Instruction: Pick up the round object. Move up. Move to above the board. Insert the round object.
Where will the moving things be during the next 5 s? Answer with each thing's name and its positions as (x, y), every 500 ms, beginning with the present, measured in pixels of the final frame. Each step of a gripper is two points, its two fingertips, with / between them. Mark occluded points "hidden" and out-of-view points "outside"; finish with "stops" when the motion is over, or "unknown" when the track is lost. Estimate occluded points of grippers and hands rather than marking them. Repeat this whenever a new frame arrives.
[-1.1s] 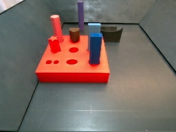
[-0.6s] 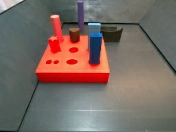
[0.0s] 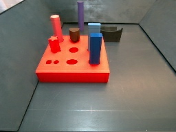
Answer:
purple cylinder: (81, 16) (81, 16) (81, 16) (80, 16) (80, 16) (80, 14) (81, 9) (80, 5) (79, 1) (77, 1) (78, 4)
gripper: (90, 1)/(74, 0) (89, 5)/(73, 5) (88, 10)/(73, 10) (84, 10)/(77, 11) (83, 10)/(77, 10) (85, 9)/(78, 9) outside outside outside outside outside

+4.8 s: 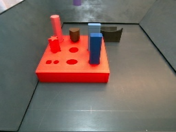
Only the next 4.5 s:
purple cylinder: (77, 2) (79, 5) (81, 7) (81, 11) (75, 18) (74, 25) (70, 28) (68, 28) (72, 31) (72, 37)
gripper: outside outside outside outside (83, 4)/(70, 3) (81, 19)/(69, 18) (77, 21)/(66, 21) (74, 21)/(63, 21) (79, 25)/(68, 25) (78, 32)/(68, 32)

